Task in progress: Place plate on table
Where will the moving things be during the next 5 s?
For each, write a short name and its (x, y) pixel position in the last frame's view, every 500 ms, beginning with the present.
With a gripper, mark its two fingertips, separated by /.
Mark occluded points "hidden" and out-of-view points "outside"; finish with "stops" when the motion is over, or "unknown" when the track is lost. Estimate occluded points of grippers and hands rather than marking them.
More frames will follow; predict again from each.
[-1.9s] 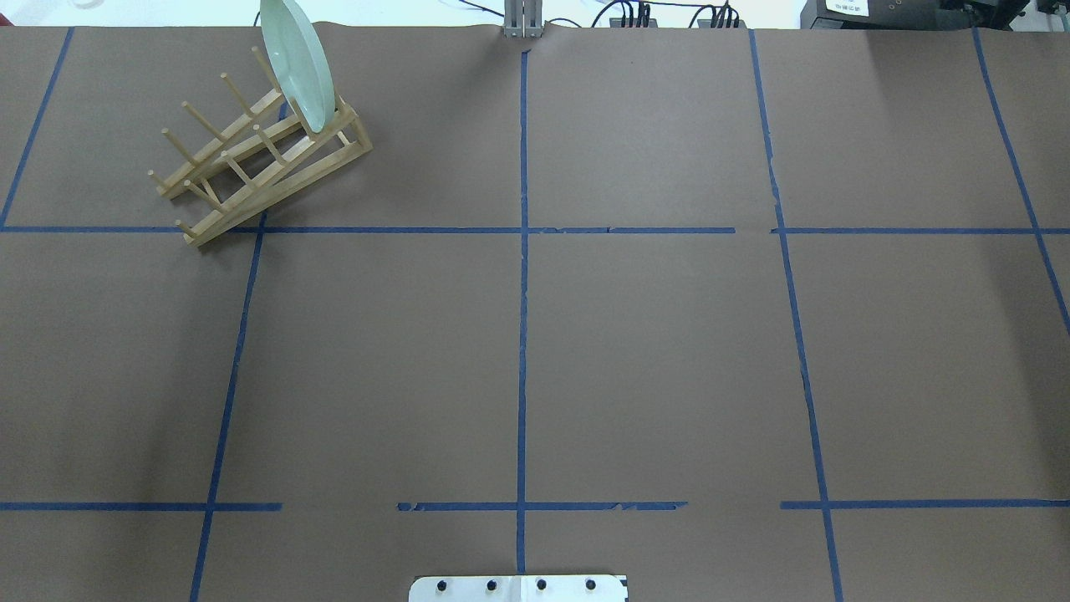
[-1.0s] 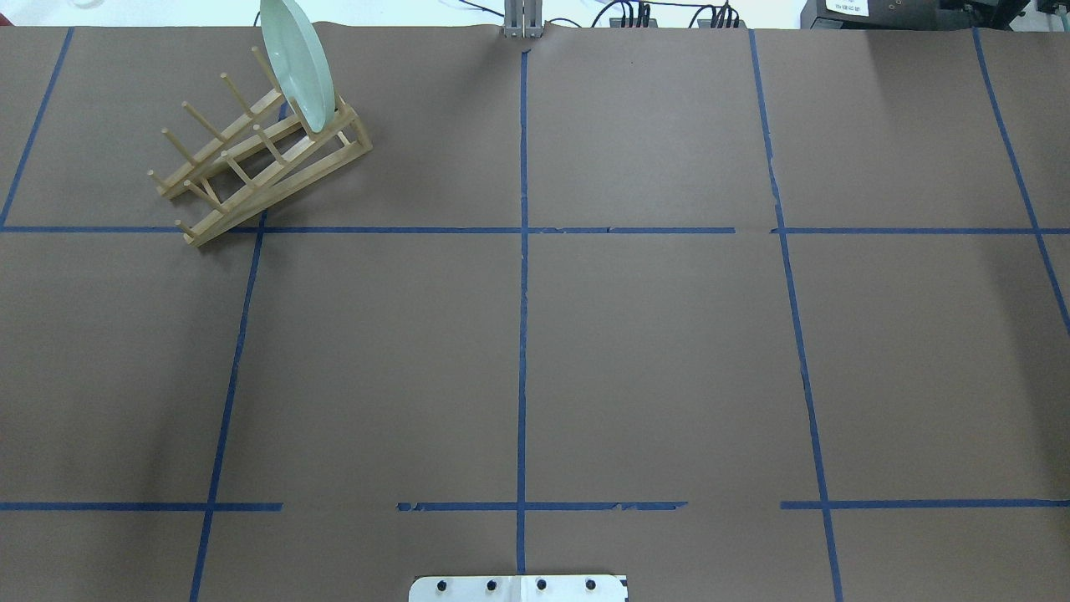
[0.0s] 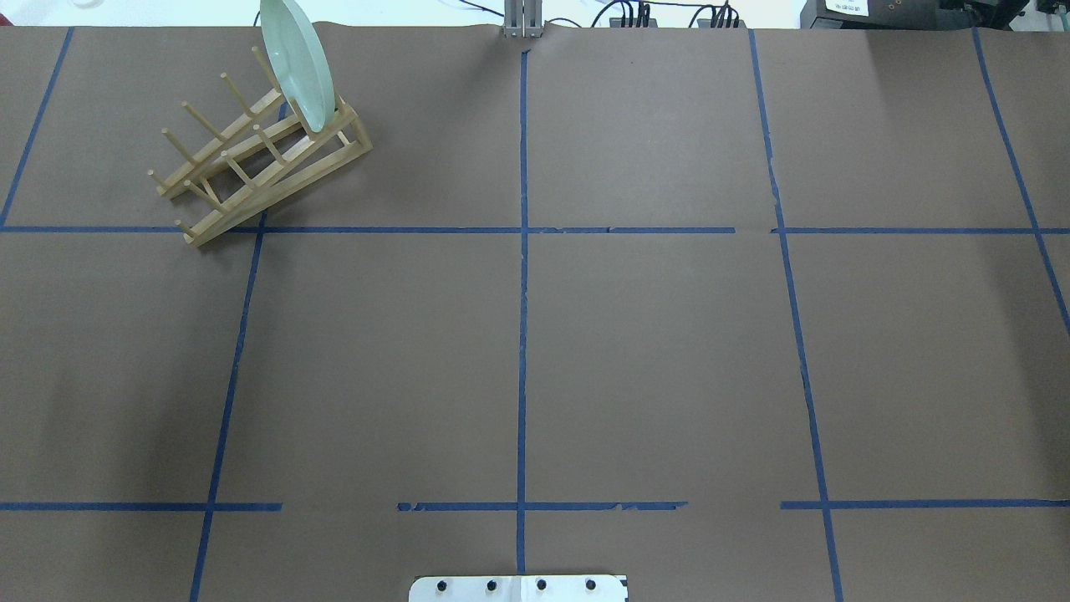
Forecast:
pale green plate: (298, 62) (298, 62) (298, 62) (298, 62) (298, 62) (303, 58) (309, 54) (314, 34) (343, 59) (377, 135) (395, 267)
robot's left gripper: outside outside (112, 62)/(151, 16) (216, 36)/outside (264, 32)/outside (291, 28)/outside (306, 12)/(310, 1) outside outside (435, 118)/(437, 116) (435, 251)/(437, 250)

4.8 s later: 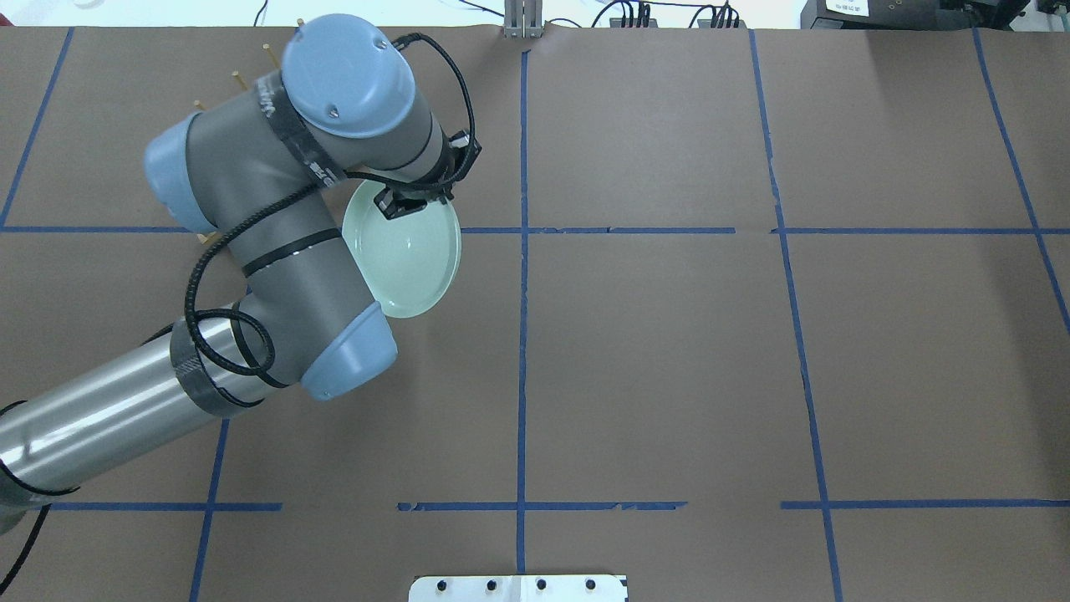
pale green plate: (401, 247) (386, 297) (371, 343) (363, 353) (368, 361) stops
robot's left gripper: (443, 198)/(445, 197) (425, 298)/(427, 298) (429, 308)/(431, 307) (423, 322)/(426, 321) (421, 333)/(440, 328) (388, 232)/(441, 216) (200, 128)/(262, 123) outside outside outside outside

